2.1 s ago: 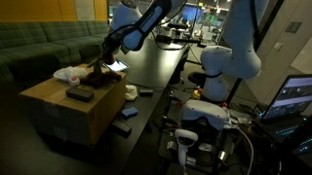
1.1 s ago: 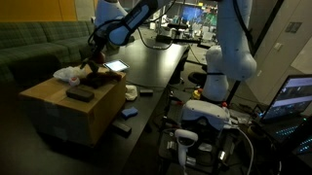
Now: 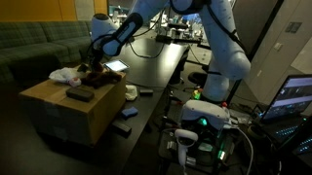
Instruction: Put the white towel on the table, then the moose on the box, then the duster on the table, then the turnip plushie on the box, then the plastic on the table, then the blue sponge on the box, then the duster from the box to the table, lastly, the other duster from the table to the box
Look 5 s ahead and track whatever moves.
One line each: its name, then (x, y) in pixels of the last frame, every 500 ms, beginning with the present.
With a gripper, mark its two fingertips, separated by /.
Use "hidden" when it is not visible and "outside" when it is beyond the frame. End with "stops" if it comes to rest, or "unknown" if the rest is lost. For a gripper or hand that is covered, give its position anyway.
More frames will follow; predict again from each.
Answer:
dark rectangular duster: (80, 94) (80, 94) (80, 94) (80, 94) (80, 94) (80, 94) (80, 94) (80, 95) (77, 94) (69, 89) (68, 98)
gripper: (97, 65)/(96, 66) (96, 67)/(94, 69) (96, 61)/(90, 68) (90, 52)/(82, 60) (77, 55)/(69, 63) (72, 64)/(64, 74) (74, 75)/(65, 85) (74, 79)/(66, 89) (75, 79)/(66, 88) (76, 78)/(67, 87) (76, 78)/(68, 87)

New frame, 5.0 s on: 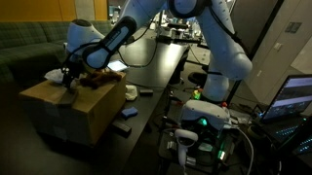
crumpled white plastic: (61, 77) (61, 77) (61, 76) (59, 72) (58, 68) (70, 67) (83, 68) (108, 73) (127, 80) (137, 88) (139, 91)
gripper: (76, 78)/(68, 87) (75, 80)/(69, 86) (73, 84)/(72, 85) (69, 81)/(69, 81) (61, 73)/(61, 73) (65, 68)/(65, 68) (90, 70)/(90, 70) (116, 73)/(116, 74) (135, 80)/(135, 80) (147, 87)/(147, 87) (147, 93)/(147, 93)

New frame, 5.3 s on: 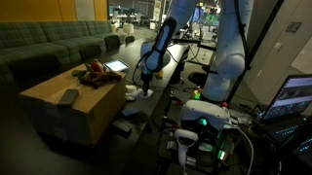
crumpled white plastic: (139, 93) (139, 94) (138, 98) (139, 101) stops
gripper: (146, 95)/(146, 95) (143, 96)/(143, 96) (142, 96)/(141, 99) (140, 94)/(136, 100) (135, 99)/(132, 107) (134, 106)/(133, 112) (133, 108)/(132, 115) (130, 109)/(130, 116) stops

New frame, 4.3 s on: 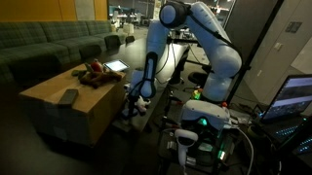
blue sponge: (130, 113) (130, 113) (130, 113) (129, 111) (129, 110) (131, 104) (134, 97) (127, 83) (119, 70) (103, 62) (87, 62)
gripper: (129, 109)/(129, 116) (129, 107)/(129, 115) (130, 108)/(130, 115) (131, 110)/(131, 116) (131, 113)/(131, 115) (133, 111)/(133, 111) (137, 103)/(137, 103) (135, 91)/(135, 92) (124, 78)/(124, 78) (107, 70)/(107, 71) (92, 71)/(92, 72)

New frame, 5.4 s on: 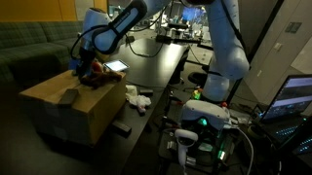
dark rectangular duster: (68, 98) (68, 98) (68, 98) (68, 98) (68, 98) (68, 98) (68, 98) (68, 98) (68, 98) (71, 98) (76, 98)
blue sponge: (77, 65) (69, 68) (69, 71) (68, 74) (67, 76) (66, 78) stops
gripper: (82, 75)/(82, 75) (74, 77)/(74, 77) (74, 79)/(73, 79) (76, 72)/(70, 77) (75, 60)/(65, 67) (74, 55)/(62, 62) (74, 63)/(61, 72) (71, 74)/(57, 85) (67, 86)/(54, 98) (71, 88)/(60, 100) (74, 88)/(66, 101)

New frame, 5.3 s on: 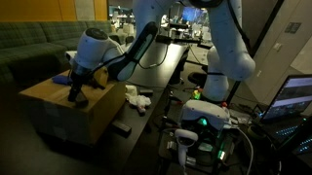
dark rectangular duster: (79, 98) (80, 98) (80, 98) (80, 98) (80, 98) (80, 98) (80, 98) (81, 98) (82, 95) (90, 88) (97, 84)
gripper: (76, 88)/(71, 101) (81, 84)/(78, 97) (88, 77)/(81, 88) (93, 77)/(81, 87) (88, 85)/(73, 93) (87, 90)/(72, 99) (87, 91)/(73, 100) (85, 93)/(74, 100) (83, 94)/(75, 100) (87, 86)/(80, 92) (104, 82)/(99, 87)

